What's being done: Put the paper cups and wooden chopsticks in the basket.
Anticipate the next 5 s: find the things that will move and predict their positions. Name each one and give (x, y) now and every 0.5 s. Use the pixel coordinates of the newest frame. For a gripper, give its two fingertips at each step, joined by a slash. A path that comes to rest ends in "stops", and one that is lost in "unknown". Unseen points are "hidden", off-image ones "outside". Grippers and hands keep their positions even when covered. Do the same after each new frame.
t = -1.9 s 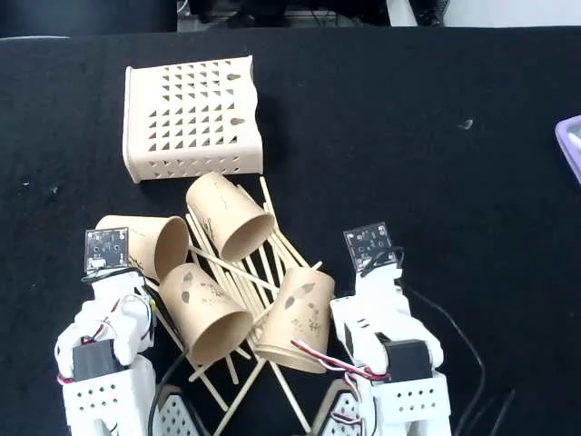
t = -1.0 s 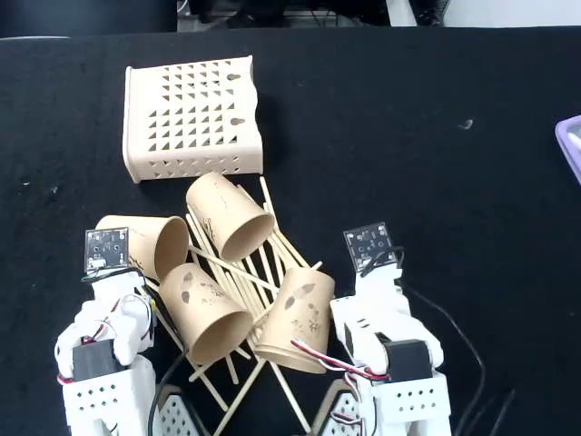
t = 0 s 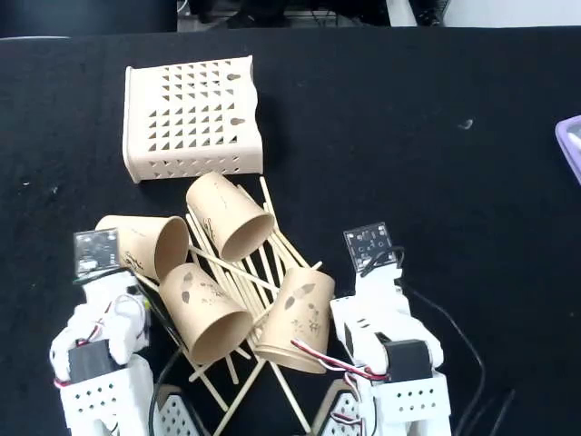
beige plastic basket: (192, 119) (192, 119) (192, 119) (192, 119) (192, 119) (191, 119) (191, 119) (136, 96) (96, 98) stops
double-rimmed brown paper cup: (298, 320) (318, 338) (327, 346) stops
left gripper: (133, 305)/(146, 302) (43, 249)/(58, 237) (14, 188)/(54, 173) (55, 138)/(102, 130) (88, 117)/(121, 113) (102, 108)/(123, 104) (113, 103)/(125, 98) (74, 127)/(85, 122) (41, 150)/(62, 147) (42, 110)/(65, 98) (58, 91)/(83, 70)
right gripper: (358, 300)/(369, 298) (352, 228)/(363, 225) (376, 174)/(409, 162) (354, 153)/(393, 141) (325, 157)/(357, 148) (320, 168)/(350, 159) (316, 177)/(345, 168) stops

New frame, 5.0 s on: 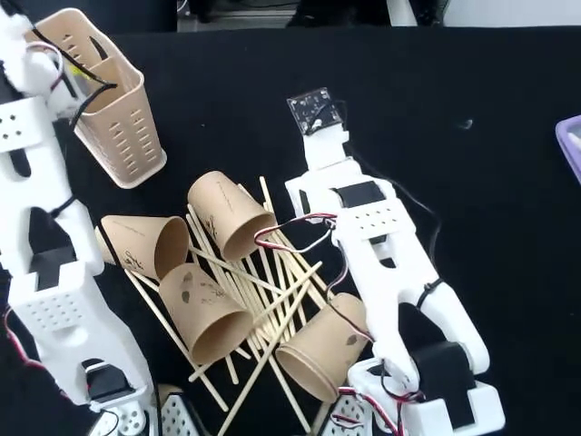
beige plastic basket: (96, 98) (118, 101) (211, 110) (250, 114) (265, 119) (271, 119) (270, 110) (269, 105) (268, 101) (242, 104) (217, 114)
brown paper cup: (231, 215) (232, 218) (239, 230) (240, 235) stops
left gripper: (58, 91)/(83, 70) (98, 99)/(114, 89) (181, 102)/(192, 101) (219, 104)/(228, 106) (232, 109)/(241, 111) (237, 110)/(248, 112) (227, 103)/(244, 106) (216, 92)/(231, 93) (205, 80)/(217, 79) (181, 94)/(192, 92) (156, 101)/(166, 99)
right gripper: (316, 182)/(345, 173) (326, 176)/(356, 168) (368, 142)/(401, 137) (374, 97)/(409, 93) (340, 93)/(374, 85) (328, 89)/(349, 81) (337, 83)/(348, 80) (333, 81)/(344, 78) (329, 79)/(340, 77) (302, 84)/(313, 81) (279, 91)/(290, 88)

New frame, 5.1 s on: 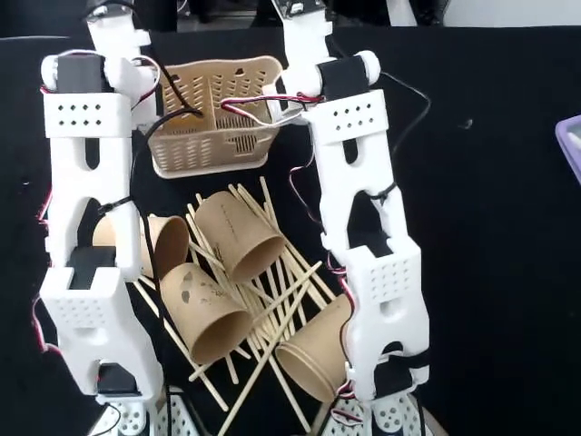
beige plastic basket: (212, 116) (215, 112) (217, 111) (218, 114) (220, 118) (217, 129) (217, 112) (217, 110) (216, 110) (223, 107) (233, 107)
left gripper: (151, 102)/(162, 100) (151, 97)/(162, 95) (151, 96)/(162, 94) (150, 99)/(161, 97) (147, 96)/(160, 93) (146, 94)/(157, 91) (148, 80)/(159, 77) (150, 82)/(161, 79) (151, 86)/(162, 84) (157, 83)/(168, 81) (167, 80)/(177, 78)
right gripper: (275, 93)/(286, 90) (273, 85)/(284, 81) (273, 84)/(284, 80) (278, 86)/(289, 83) (280, 81)/(291, 78) (277, 85)/(288, 81) (278, 72)/(289, 68) (276, 75)/(287, 72) (273, 71)/(283, 67) (279, 66)/(290, 62) (292, 70)/(303, 67)

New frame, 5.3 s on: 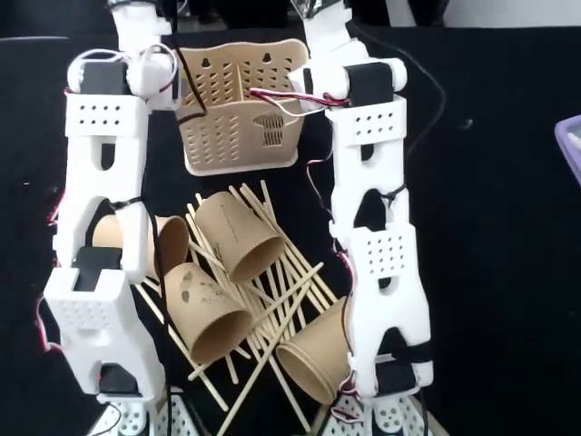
beige plastic basket: (240, 107) (242, 115) (238, 119) stops
left gripper: (172, 78)/(183, 76) (169, 71)/(180, 69) (144, 59)/(166, 54) (82, 59)/(121, 49) (56, 105)/(93, 94) (74, 179)/(110, 170) (98, 233)/(134, 224) (106, 244)/(139, 235) (111, 250)/(142, 242) stops
right gripper: (300, 73)/(310, 69) (304, 67)/(317, 62) (313, 60)/(338, 51) (369, 49)/(401, 43) (393, 58)/(431, 50) (344, 141)/(381, 124) (288, 224)/(319, 196) (270, 238)/(296, 205) (261, 251)/(282, 216) (262, 250)/(280, 221) (257, 241)/(273, 218)

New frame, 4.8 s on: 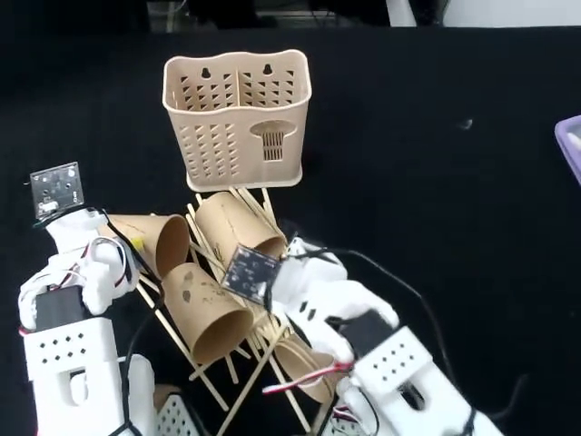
brown paper cup: (239, 236) (238, 236) (236, 251) (288, 181) (283, 96) (270, 69) (270, 87) (271, 93) stops
leaf-print brown paper cup: (205, 312) (205, 312) (178, 334) stops
wooden chopstick: (255, 322) (255, 322) (255, 337) stops
right gripper: (261, 245)/(277, 220) (252, 234)/(267, 214) (258, 234)/(267, 225) (316, 162)/(325, 154) (314, 80)/(324, 73) (297, 54)/(308, 49) (294, 58)/(314, 48) (319, 85)/(346, 74) (310, 172)/(337, 155) (291, 273)/(315, 249) (289, 318)/(311, 292)

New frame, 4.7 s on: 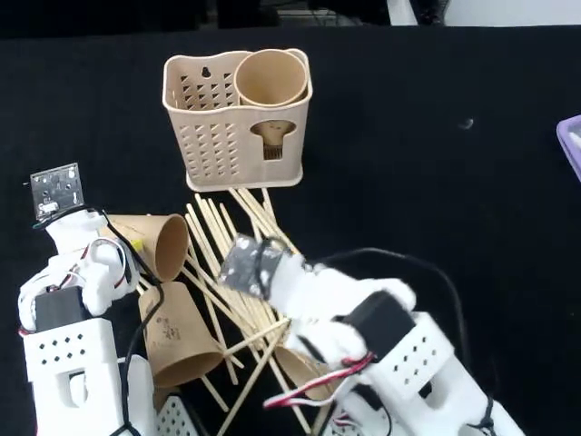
double-rimmed brown paper cup: (325, 350) (328, 347) (332, 345) (336, 336) (340, 317) (343, 298) (336, 232) (321, 135) (296, 65) (277, 50) (266, 64)
wooden chopstick: (255, 337) (255, 337) (255, 337) (251, 334) (241, 327) (231, 321) (227, 318) stops
right gripper: (283, 313)/(307, 286) (292, 321)/(314, 296) (301, 329)/(321, 305) (314, 325)/(331, 304) (331, 302)/(345, 287) (349, 280)/(360, 270) (355, 213)/(365, 206) (353, 117)/(363, 111) (330, 49)/(341, 43) (308, 32)/(319, 27) (289, 42)/(306, 35)

